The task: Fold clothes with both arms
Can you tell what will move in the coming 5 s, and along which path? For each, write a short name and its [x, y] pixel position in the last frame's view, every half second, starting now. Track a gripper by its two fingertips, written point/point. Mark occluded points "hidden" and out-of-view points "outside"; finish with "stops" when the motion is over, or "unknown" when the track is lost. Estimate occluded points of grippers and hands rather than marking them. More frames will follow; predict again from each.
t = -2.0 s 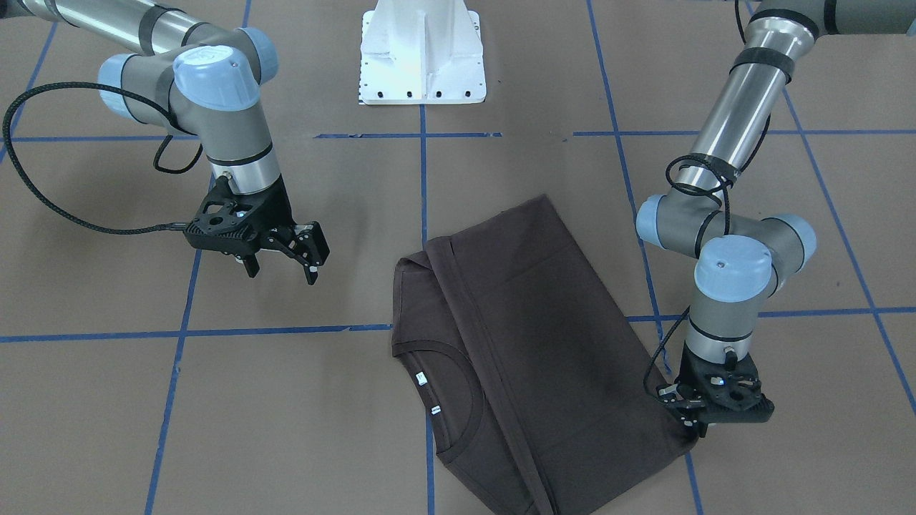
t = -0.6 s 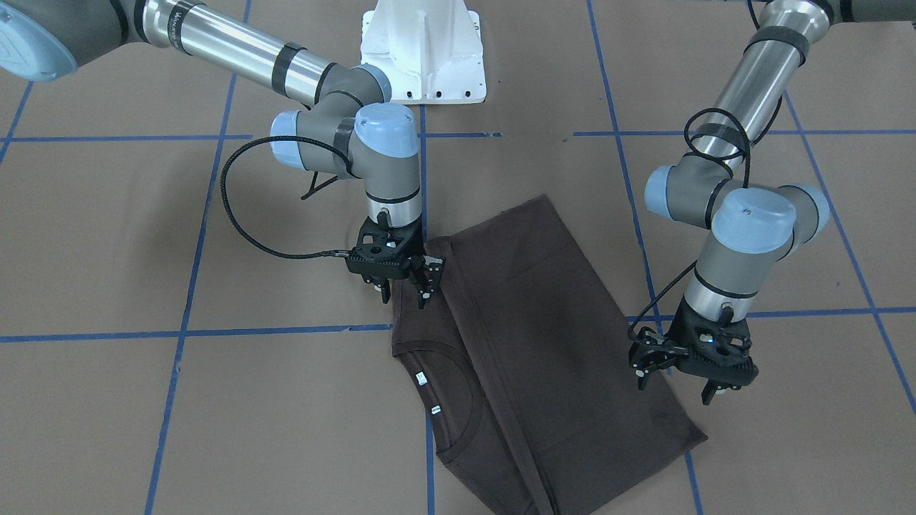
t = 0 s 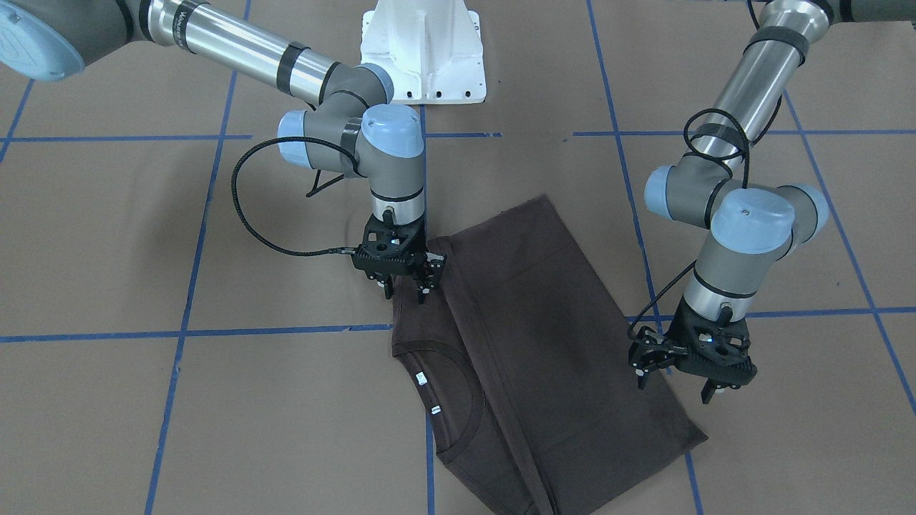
dark brown T-shirt: [532, 366] [532, 366] [532, 366] [511, 350] [481, 324] [444, 291] [418, 267] stops
robot's left gripper: [701, 399]/[643, 385] [700, 399]/[641, 384] [693, 396]/[636, 382] [687, 394]/[630, 380] [667, 385]/[611, 372] [655, 380]/[600, 366] [646, 375]/[592, 362] [641, 372]/[587, 359] stops
robot's right gripper: [422, 301]/[391, 297] [417, 302]/[396, 298] [410, 296]/[405, 296] [400, 287]/[399, 287] [356, 219]/[355, 219] [337, 179]/[336, 178] [342, 166]/[337, 166] [371, 150]/[338, 153] [399, 139]/[355, 150] [395, 144]/[363, 153] [399, 138]/[371, 147]

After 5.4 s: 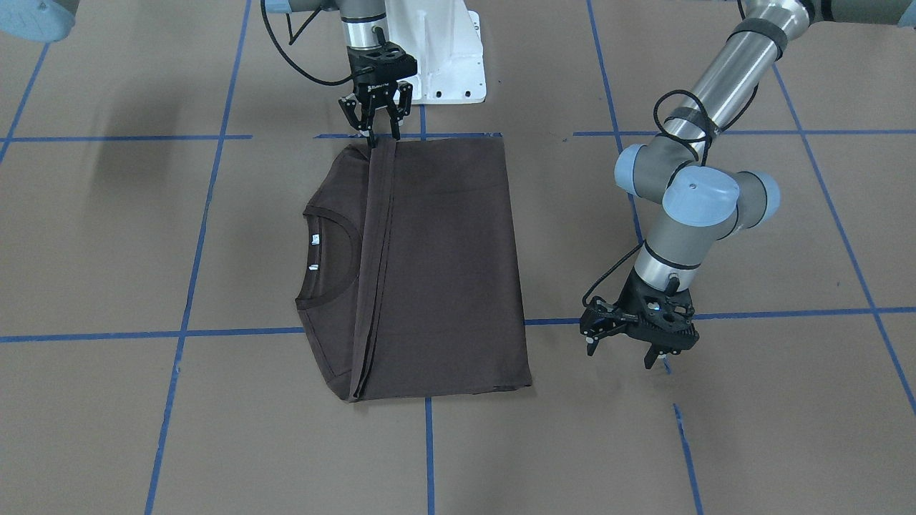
robot's right gripper: [398, 139]/[374, 147] [389, 144]/[385, 146] [389, 144]/[387, 145] [389, 144]/[387, 145] [392, 144]/[387, 145] [395, 142]/[389, 144] [393, 143]/[392, 144] [379, 145]/[378, 145] [349, 144]/[348, 144] [346, 132]/[344, 132] [367, 103]/[333, 108]

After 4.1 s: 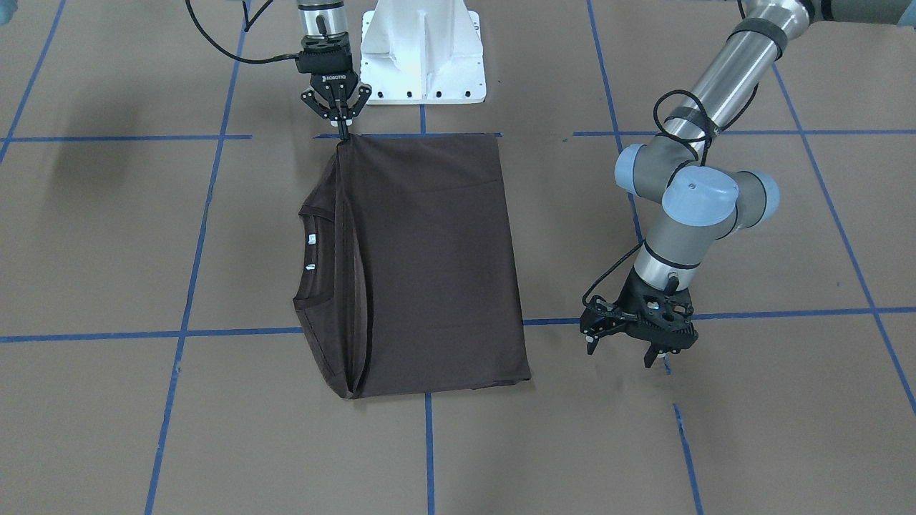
robot's left gripper: [644, 364]/[592, 352] [643, 364]/[590, 351] [622, 340]/[570, 326] [570, 239]/[524, 225] [525, 162]/[493, 157] [504, 140]/[485, 141] [499, 135]/[480, 136] [497, 135]/[479, 136] [494, 133]/[478, 134] stops
robot's right gripper: [347, 139]/[346, 139] [351, 129]/[342, 130] [371, 91]/[328, 99] [353, 86]/[311, 98] [343, 96]/[304, 106] [342, 99]/[303, 109] stops

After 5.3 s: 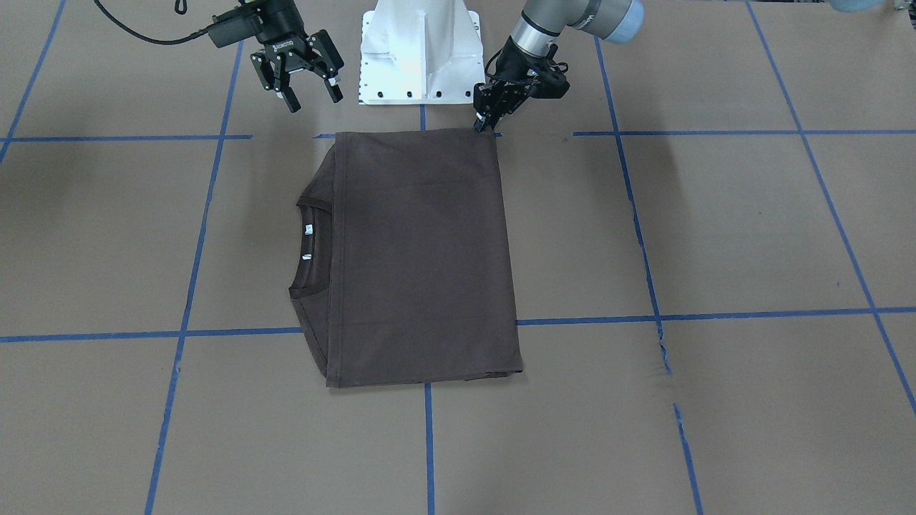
robot's right gripper: [339, 103]/[300, 112] [338, 103]/[299, 112] [338, 104]/[299, 112] [338, 103]/[299, 112] [340, 106]/[301, 114] [341, 125]/[305, 122] [347, 143]/[315, 136] [352, 153]/[322, 146] [346, 152]/[320, 144] [349, 148]/[325, 141] [350, 148]/[328, 142]

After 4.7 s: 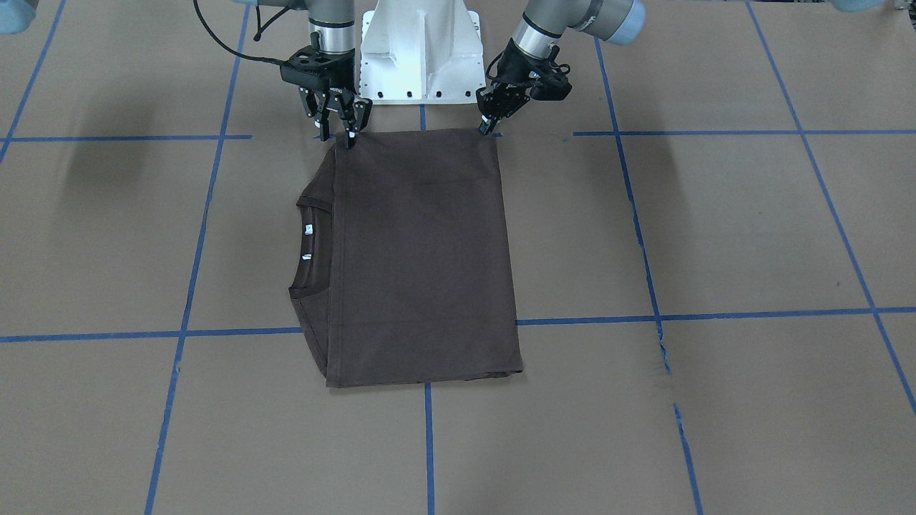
dark brown T-shirt: [411, 259] [411, 259] [411, 259] [411, 259] [411, 259] [411, 259] [411, 259] [411, 252] [413, 205] [416, 202] [420, 216]
robot's left gripper: [484, 135]/[483, 135] [484, 135]/[484, 135] [484, 135]/[484, 135] [484, 135]/[483, 135] [484, 135]/[483, 135] [484, 135]/[483, 135] [484, 134]/[483, 134] [481, 129]/[481, 129] [480, 71]/[479, 71] [492, 41]/[491, 41] [498, 107]/[497, 107]
robot's right gripper: [350, 148]/[327, 141] [349, 149]/[328, 143] [349, 149]/[329, 143] [348, 149]/[329, 144] [348, 150]/[330, 145] [348, 150]/[331, 145] [344, 150]/[341, 149] [345, 147]/[343, 146] [337, 101]/[335, 100] [335, 77]/[333, 76] [351, 127]/[348, 126]

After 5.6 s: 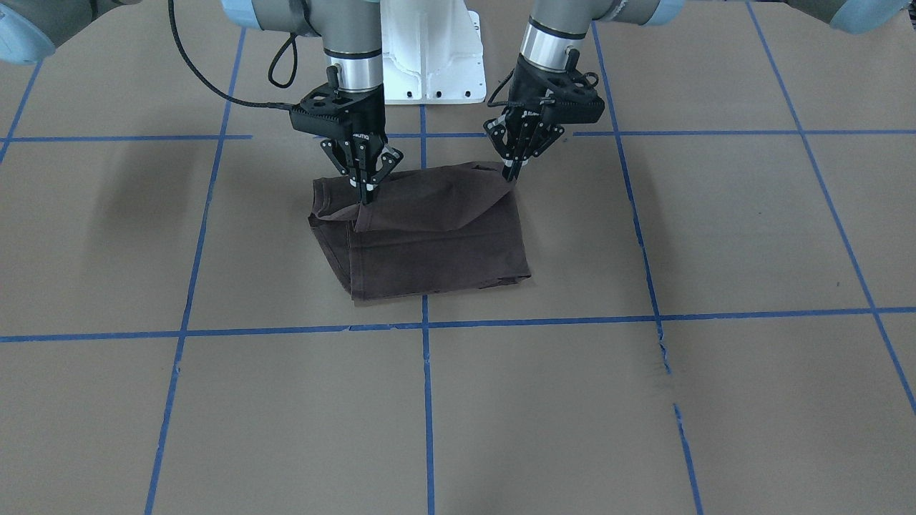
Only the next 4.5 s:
dark brown T-shirt: [424, 232] [424, 234] [424, 235] [425, 240] [427, 246] stops
robot's left gripper: [510, 180]/[509, 180] [519, 236]/[518, 236] [526, 254]/[525, 254] [531, 263]/[530, 263] [547, 265]/[521, 265] [565, 259]/[515, 254] [565, 258]/[514, 254] [561, 260]/[512, 256] [540, 268]/[492, 268] [532, 275]/[485, 276]
robot's right gripper: [367, 202]/[365, 202] [362, 236]/[360, 235] [369, 255]/[366, 255] [362, 264]/[359, 263] [378, 268]/[357, 262] [409, 262]/[360, 251] [393, 292]/[342, 281] [349, 332]/[294, 322] [344, 326]/[283, 319] [340, 324]/[279, 317]

